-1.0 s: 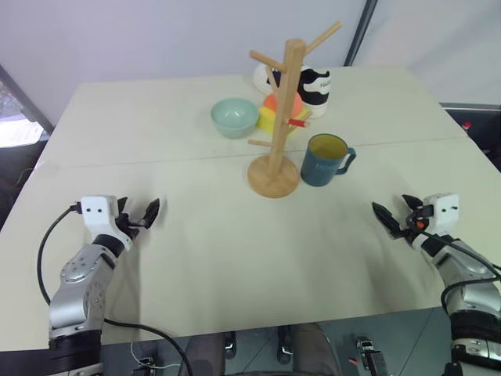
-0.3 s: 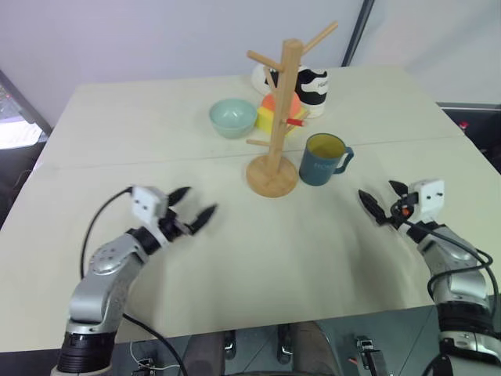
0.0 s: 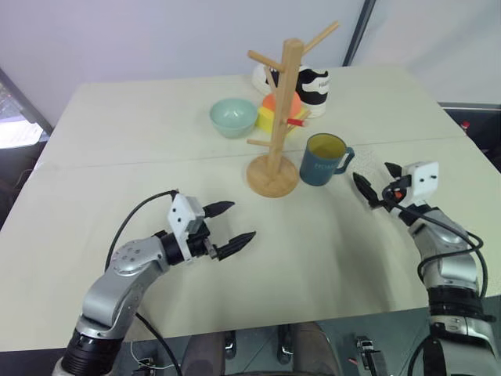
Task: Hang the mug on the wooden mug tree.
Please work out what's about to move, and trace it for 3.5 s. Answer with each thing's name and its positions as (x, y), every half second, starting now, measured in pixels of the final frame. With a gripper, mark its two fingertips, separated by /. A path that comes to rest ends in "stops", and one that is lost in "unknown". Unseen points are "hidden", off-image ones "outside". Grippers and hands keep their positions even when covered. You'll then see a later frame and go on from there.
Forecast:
blue mug with yellow interior: (325, 159) (325, 159) (321, 158) (317, 161) (312, 164) (294, 148) (284, 149) (283, 149)
left gripper: (235, 203)/(256, 232) (244, 201)/(265, 231) (246, 197)/(267, 227) (237, 190)/(259, 219) (225, 183)/(248, 209) (211, 167)/(236, 194) (211, 163)/(236, 190) (211, 161)/(236, 189)
right gripper: (353, 172)/(384, 162) (341, 167)/(372, 157) (332, 164)/(359, 156) (331, 152)/(342, 146) (329, 140)/(331, 134) (306, 118)/(308, 113) (294, 121)/(296, 114) (289, 128)/(293, 116)

